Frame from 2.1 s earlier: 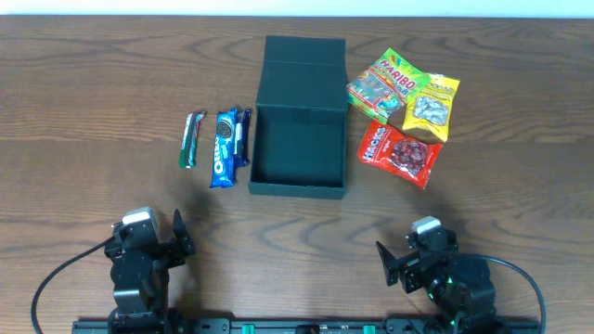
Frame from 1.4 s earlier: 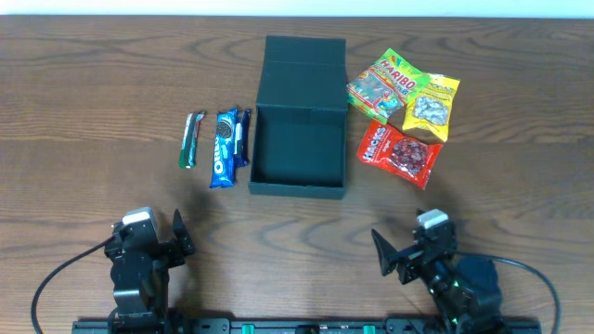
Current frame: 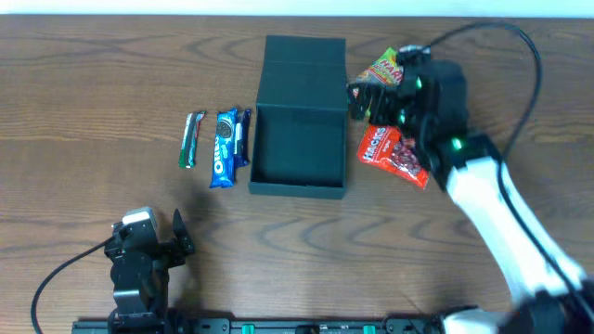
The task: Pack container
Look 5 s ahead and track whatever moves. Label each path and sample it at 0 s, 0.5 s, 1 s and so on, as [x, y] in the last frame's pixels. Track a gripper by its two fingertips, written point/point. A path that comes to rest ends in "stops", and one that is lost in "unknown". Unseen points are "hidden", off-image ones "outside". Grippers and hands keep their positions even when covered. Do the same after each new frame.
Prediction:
green Haribo candy bag: [387, 85] [387, 85] [387, 85] [385, 84] [382, 78] [373, 71] [345, 101] [316, 132] [293, 156] stops
right gripper: [349, 88]/[362, 89] [355, 85]/[372, 94] [360, 82]/[382, 98] [364, 88]/[379, 98] [368, 86]/[376, 92] [365, 76]/[372, 83] [333, 99]/[339, 108] [302, 121]/[305, 134] [280, 139]/[282, 156] [295, 139]/[300, 164] [290, 147]/[297, 170]

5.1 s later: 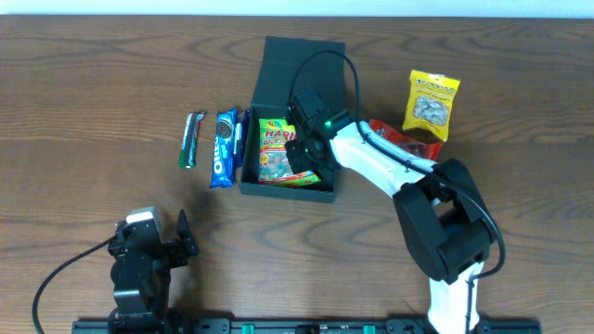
blue Oreo pack: [224, 148] [224, 148] [224, 148] [224, 148] [224, 148] [224, 148] [224, 148] [224, 148] [224, 148] [223, 144] [233, 124]
left gripper: [182, 210]/[182, 215] [182, 210]/[182, 215] [181, 208]/[180, 214] [179, 206]/[178, 212] [183, 204]/[182, 211] [203, 193]/[201, 199] [223, 167]/[216, 170] [235, 151]/[216, 151] [234, 154]/[217, 154] [228, 149]/[217, 149] [239, 132]/[228, 131]
right gripper: [288, 148]/[295, 171] [288, 145]/[296, 166] [305, 135]/[311, 156] [323, 140]/[328, 162] [335, 133]/[339, 154] [338, 92]/[340, 112] [360, 82]/[363, 99] [360, 82]/[363, 101] [361, 83]/[364, 101] [367, 80]/[370, 99] [396, 72]/[400, 91]

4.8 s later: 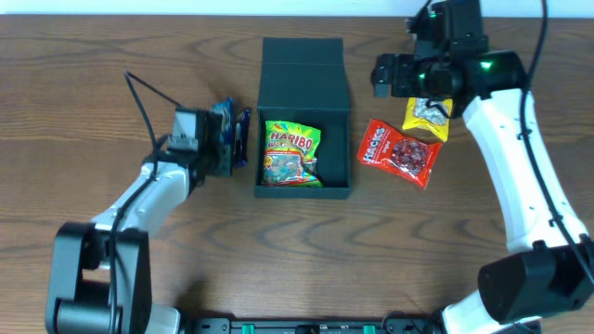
blue Oreo pack: [221, 137] [251, 104] [320, 135] [335, 152] stops
yellow candy bag: [431, 105] [431, 105] [431, 105] [431, 105] [431, 105] [431, 105] [431, 105] [428, 92] [406, 83] [315, 124] [287, 148]
left gripper: [226, 141]/[215, 141] [257, 119]/[246, 117] [326, 148]/[314, 147] [343, 143]/[321, 143] [279, 119]/[265, 117] [250, 102]/[239, 103] [239, 95]/[229, 97] [236, 92]/[227, 95] [226, 87]/[217, 92] [189, 80]/[181, 86] [183, 78]/[175, 84]
right gripper: [375, 76]/[378, 95] [429, 65]/[433, 85] [428, 72]/[432, 94] [428, 74]/[432, 96] [433, 71]/[435, 91] [436, 94]/[445, 104] [428, 109]/[441, 114] [422, 101]/[434, 105] [405, 93]/[413, 97] [316, 131]/[325, 133] [276, 152]/[287, 154]

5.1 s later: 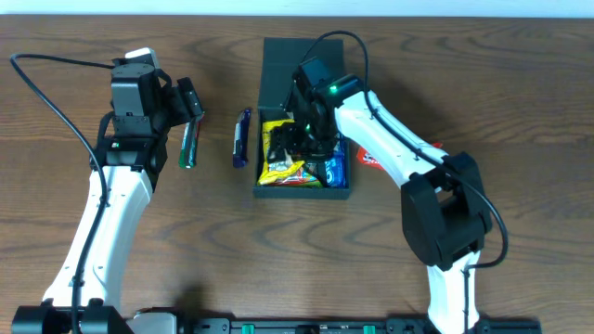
red Hacks candy bag: [399, 153] [399, 153] [399, 153] [399, 153] [399, 153] [399, 153] [399, 153] [399, 153] [399, 153] [399, 145] [388, 112]
right gripper: [270, 155]/[282, 158] [273, 157]/[284, 159] [277, 158]/[286, 161] [280, 159]/[288, 162] [295, 153]/[302, 159] [332, 128]/[338, 138] [375, 97]/[378, 111] [404, 101]/[408, 115] [410, 148]/[421, 154] [415, 141]/[422, 146] [405, 101]/[413, 108]

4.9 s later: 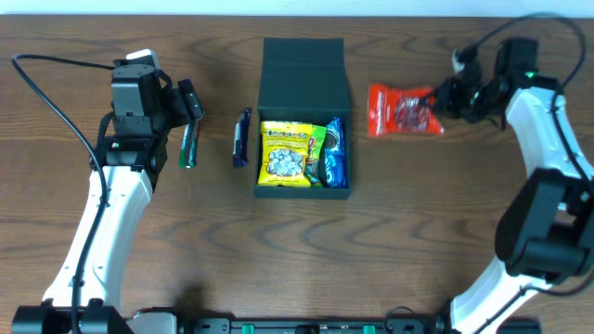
red Hacks candy bag: [405, 110] [321, 120] [299, 146] [293, 160] [303, 144] [303, 144] [298, 147] [293, 150] [293, 150] [291, 149] [278, 148]
left gripper: [184, 80]/[175, 86] [164, 77]/[155, 84] [163, 79]/[154, 86] [164, 80]/[155, 87] [165, 82]/[156, 88] [165, 83]/[156, 90] [165, 90]/[156, 96] [164, 96]/[156, 101] [236, 137]/[232, 145] [251, 133]/[239, 139] [251, 133]/[239, 139]
right gripper: [421, 100]/[430, 107] [341, 106]/[349, 111] [314, 129]/[322, 135] [300, 147]/[309, 153] [278, 128]/[298, 148] [304, 128]/[314, 144] [298, 128]/[306, 145] [291, 128]/[299, 147] [313, 136]/[319, 154] [299, 132]/[304, 151] [292, 136]/[300, 158]

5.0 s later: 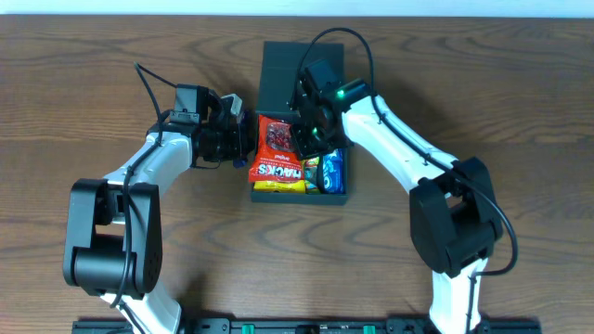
dark blue snack bar: [242, 137] [242, 137] [242, 137] [242, 137] [242, 137] [242, 137] [242, 137] [238, 138] [234, 139] [232, 128] [230, 113]
left gripper: [251, 133]/[239, 139] [251, 133]/[239, 139] [251, 132]/[239, 138] [251, 131]/[239, 137] [251, 130]/[238, 136] [250, 128]/[236, 134] [245, 127]/[233, 131] [241, 128]/[231, 130] [239, 128]/[229, 128] [238, 116]/[227, 116] [237, 100]/[226, 100]
right gripper: [292, 136]/[300, 158] [285, 124]/[294, 140] [282, 134]/[290, 147] [280, 146]/[287, 156] [281, 165]/[291, 174] [293, 157]/[304, 165] [319, 116]/[329, 123] [331, 104]/[341, 110] [332, 103]/[343, 109] [352, 97]/[363, 103] [378, 89]/[388, 96]

